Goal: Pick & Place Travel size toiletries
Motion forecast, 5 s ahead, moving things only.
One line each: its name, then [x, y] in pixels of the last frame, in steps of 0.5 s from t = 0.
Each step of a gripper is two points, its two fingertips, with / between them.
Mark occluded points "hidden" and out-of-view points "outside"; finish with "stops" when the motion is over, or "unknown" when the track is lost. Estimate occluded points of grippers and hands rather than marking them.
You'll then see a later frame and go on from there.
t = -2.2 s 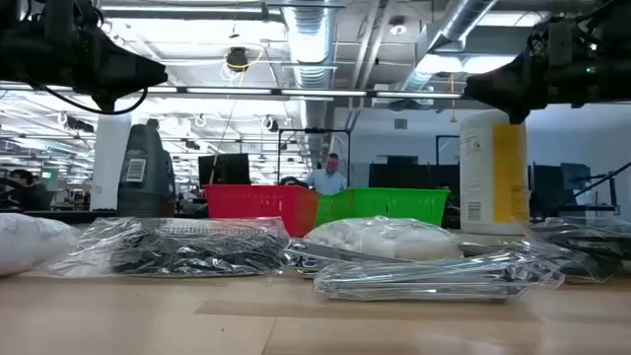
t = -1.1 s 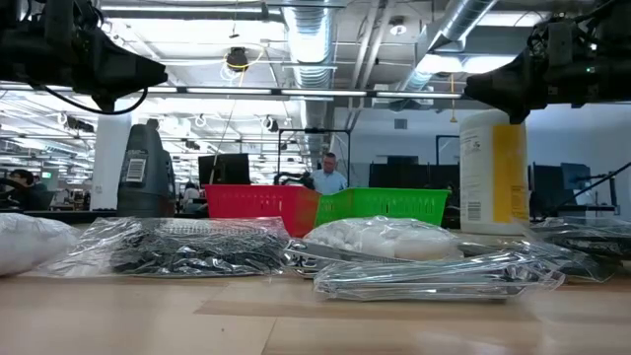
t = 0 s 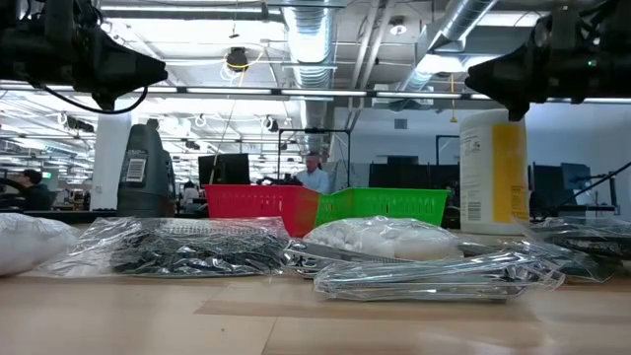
bagged metal utensils: hidden hidden hidden hidden hidden hidden hidden [486, 127] [404, 56] [349, 21] [317, 17]
robot's left gripper: [167, 75]/[166, 69] [165, 64]/[161, 56] [164, 63]/[160, 54] [164, 63]/[160, 54] [164, 63]/[160, 54] [165, 67]/[161, 59] [168, 67]/[164, 58] [173, 54]/[169, 43] [211, 46]/[209, 35] [280, 43]/[280, 32] [303, 47]/[303, 25]
robot's right gripper: [464, 72]/[462, 81] [497, 81]/[491, 92] [596, 142]/[590, 152] [626, 207]/[620, 216] outside/[629, 254] outside/[627, 261] [575, 216]/[572, 218] [463, 125]/[462, 128] [379, 33]/[378, 38] [338, 13]/[338, 17] [305, 9]/[306, 13]

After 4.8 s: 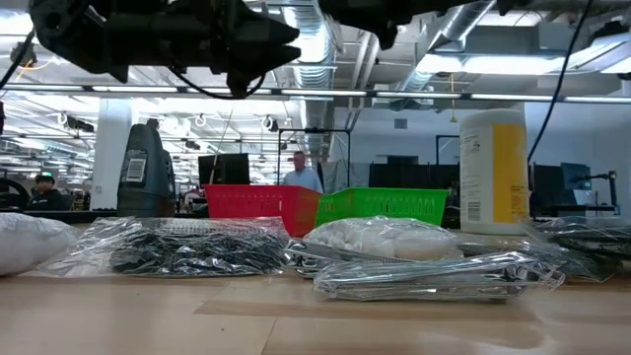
bagged metal utensils: [324, 13] [307, 24] [291, 42] [287, 51] [284, 59] [273, 117] [268, 144] [273, 180] hidden hidden hidden
robot's left gripper: [300, 50]/[299, 33] [304, 44]/[303, 20] [303, 40]/[303, 18] [303, 39]/[303, 36] [302, 68]/[302, 65] [284, 136]/[285, 134] [278, 154]/[279, 152] [293, 185]/[296, 183] [292, 186]/[298, 181] [293, 168]/[301, 160] [251, 98]/[248, 83]
robot's right gripper: [316, 7]/[316, 11] [295, 4]/[296, 8] [275, 6]/[276, 11] [266, 9]/[267, 13] [269, 24]/[273, 34] [295, 51]/[300, 61] [296, 49]/[300, 59] [297, 51]/[300, 61] stops

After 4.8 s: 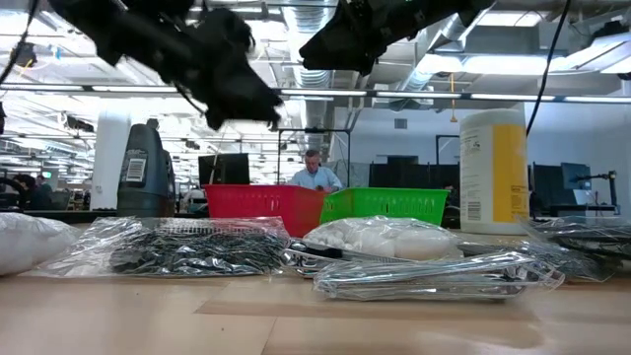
dark grey bottle: [143, 176] [143, 176] [141, 176] [139, 176] [135, 176] [134, 175] [144, 164] [171, 136] [225, 80] [266, 63] [301, 48]
robot's left gripper: [276, 114]/[277, 102] [229, 110]/[222, 97] [203, 151]/[192, 141] [171, 192]/[159, 187] [164, 200]/[154, 196] [164, 200]/[155, 196] [173, 171]/[165, 165] [207, 125]/[201, 115] [248, 70]/[248, 59] [299, 53]/[301, 44] [321, 30]/[323, 20]

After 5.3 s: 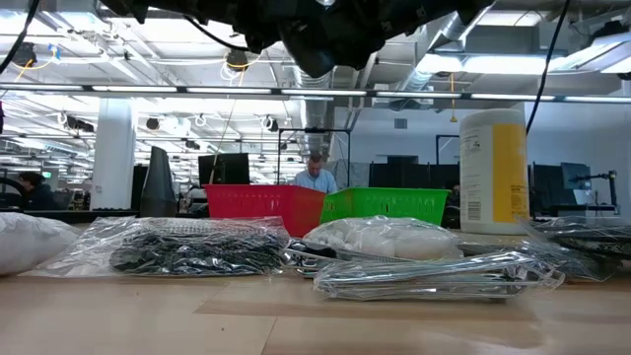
dark grey bottle: [306, 42] [313, 58] [315, 54] [315, 44] [315, 42] [311, 39] [322, 58] [349, 104] [371, 141] [379, 163] [386, 191]
robot's left gripper: [322, 24]/[325, 13] [333, 38]/[336, 29] [328, 23]/[332, 13] [328, 25]/[331, 15] [328, 27]/[331, 16] [320, 13]/[323, 1] [300, 13]/[304, 1] [292, 29]/[296, 20] stops
robot's right gripper: [295, 41]/[298, 57] [289, 58]/[291, 69] [290, 74]/[293, 85] [290, 74]/[293, 83] [290, 73]/[293, 82] [291, 71]/[293, 80] [315, 92]/[317, 99] [367, 148]/[369, 153] [392, 174]/[396, 177] [398, 205]/[403, 205] [397, 208]/[406, 207]

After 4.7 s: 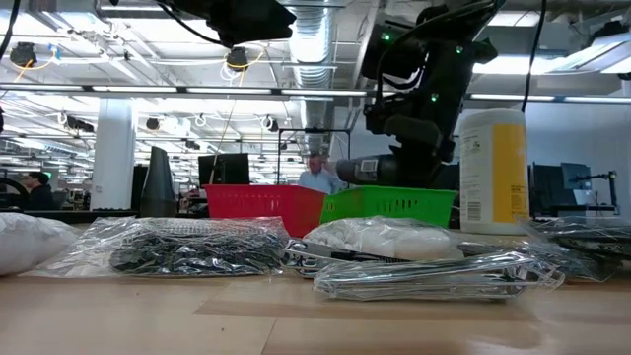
dark grey bottle: [381, 171] [389, 204] stops
bagged round black mirror: [595, 240] [595, 240] [595, 240] [595, 240] [595, 240] [595, 240] [597, 242] [599, 245] [598, 218] [494, 129] [410, 88]
robot's right gripper: [400, 208]/[405, 208] [392, 206]/[401, 206] [381, 181]/[385, 182] [452, 173]/[449, 178] [519, 170]/[508, 181] [531, 201]/[511, 210] [540, 245]/[517, 243] [539, 251]/[535, 250] [530, 210]/[530, 210] [411, 99]/[411, 99] [351, 55]/[351, 55]

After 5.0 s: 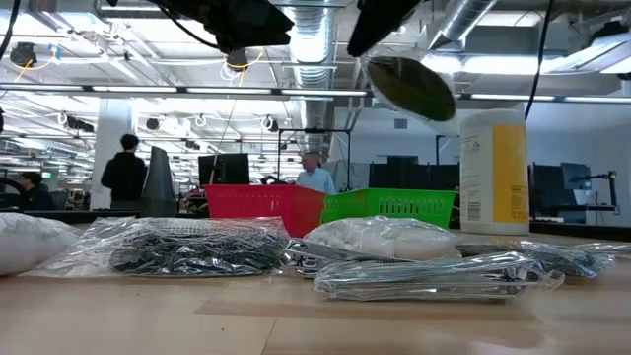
bagged round black mirror: [410, 88] [378, 52] [334, 12] [309, 2] [300, 2] [294, 2] [290, 3] [304, 29] [305, 95] [307, 123] [309, 151]
robot's left gripper: [289, 39]/[293, 28] [295, 27]/[292, 20] [296, 11]/[286, 3] outside outside outside outside [287, 27]/[286, 26] [293, 86]/[293, 86] [293, 116]/[294, 115] [298, 145]/[299, 144]
robot's right gripper: [351, 55]/[351, 55] [327, 15]/[327, 15] outside outside outside outside outside outside outside/[334, 14] [366, 47]/[360, 61] [358, 52]/[355, 65]

